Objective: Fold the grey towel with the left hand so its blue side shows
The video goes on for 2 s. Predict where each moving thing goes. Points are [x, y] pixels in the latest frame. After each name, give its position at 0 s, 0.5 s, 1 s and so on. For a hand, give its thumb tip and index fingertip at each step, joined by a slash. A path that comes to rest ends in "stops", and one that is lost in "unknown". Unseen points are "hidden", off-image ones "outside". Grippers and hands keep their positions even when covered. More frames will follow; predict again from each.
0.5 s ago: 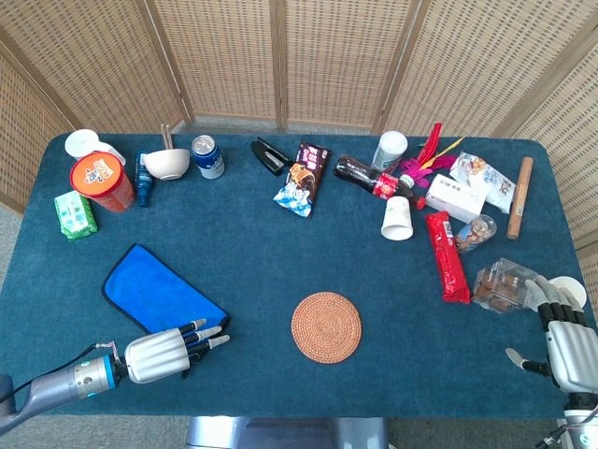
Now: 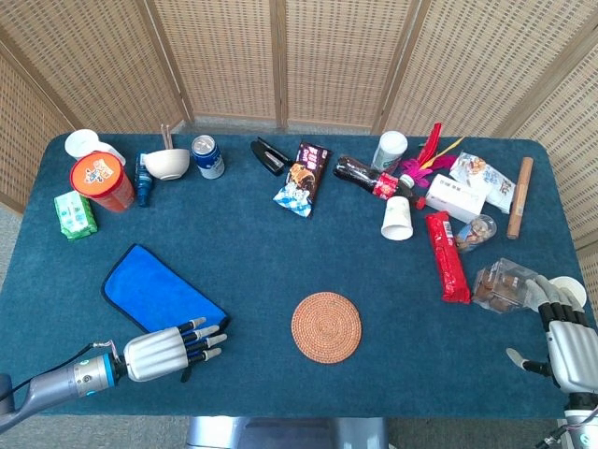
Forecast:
left robot hand: [192, 360]/[221, 351] [187, 345]/[226, 327] [163, 312]/[202, 278] [113, 310]/[139, 252] [78, 322]/[84, 255]
right robot hand: [507, 350]/[527, 281] [507, 350]/[527, 281] [509, 349]/[530, 280] [515, 345]/[536, 277] [520, 341]/[543, 273]

